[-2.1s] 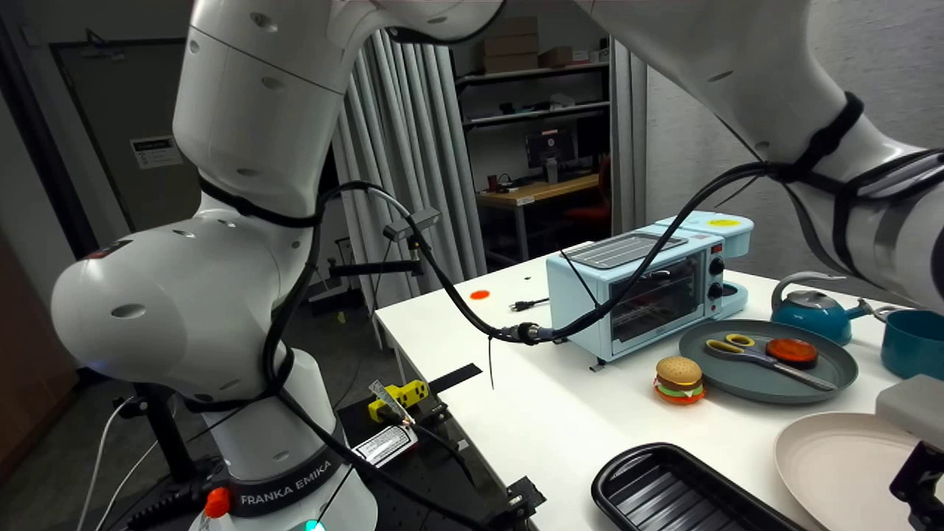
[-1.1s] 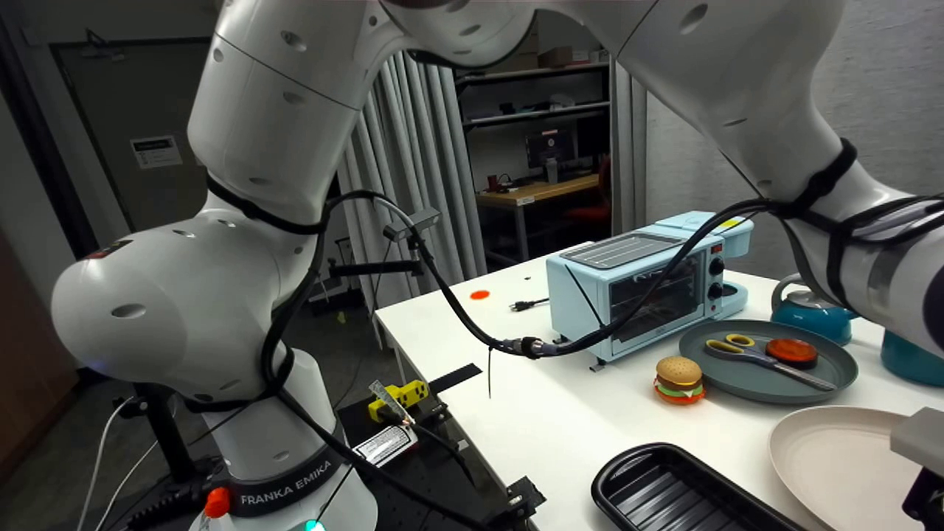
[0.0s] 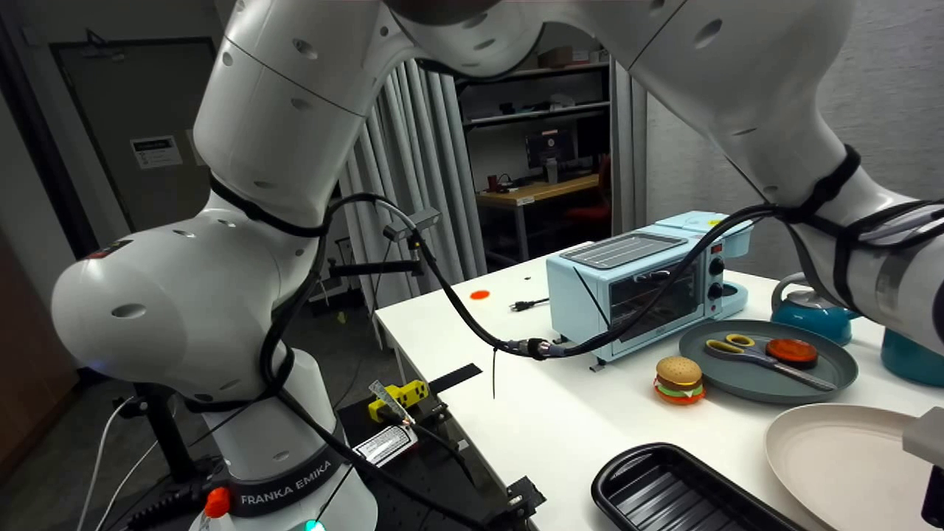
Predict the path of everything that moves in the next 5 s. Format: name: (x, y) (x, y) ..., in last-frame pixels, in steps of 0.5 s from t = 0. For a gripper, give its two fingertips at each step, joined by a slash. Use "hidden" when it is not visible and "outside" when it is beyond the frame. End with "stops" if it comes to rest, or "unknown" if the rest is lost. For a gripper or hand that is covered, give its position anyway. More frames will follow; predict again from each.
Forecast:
green bowl: hidden hidden hidden (941, 379) (937, 344) (935, 309) (933, 288) (931, 275) (932, 265) hidden hidden
yellow toy fry: hidden hidden hidden (937, 376) (936, 349) hidden hidden (937, 288) hidden hidden hidden
gripper: outside outside outside outside/(923, 376) outside/(926, 327) outside/(906, 317) outside/(930, 275) outside/(902, 261) outside/(872, 266) outside/(876, 276) outside/(913, 267)

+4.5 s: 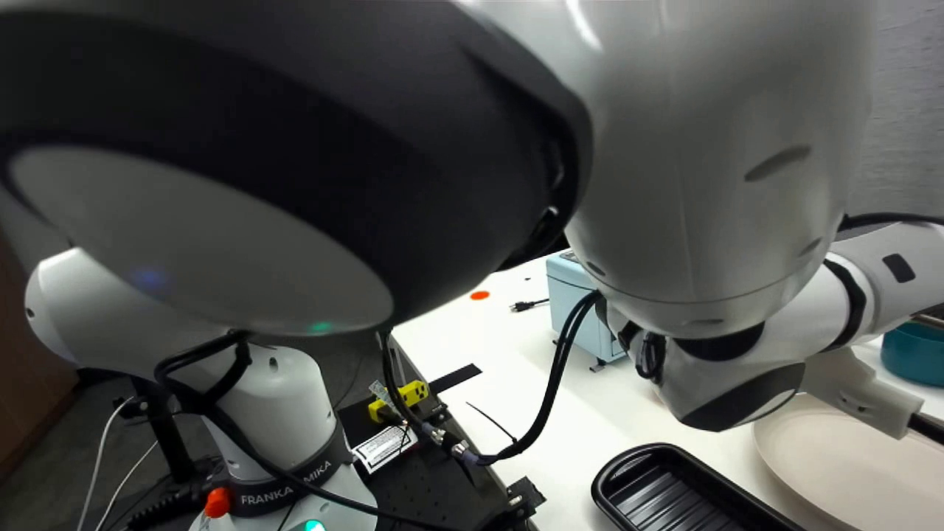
gripper: outside/(874, 275) outside/(912, 268) outside/(928, 262) outside/(941, 206) outside outside outside outside outside outside outside

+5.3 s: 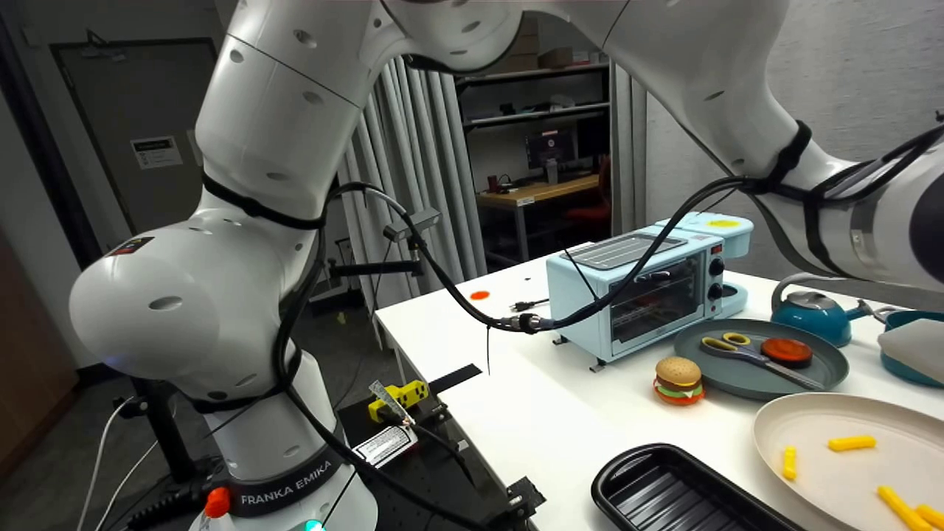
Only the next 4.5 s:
gripper: outside outside outside outside outside outside/(932, 522) outside/(941, 404) outside/(921, 321) outside/(918, 308) outside/(918, 308)

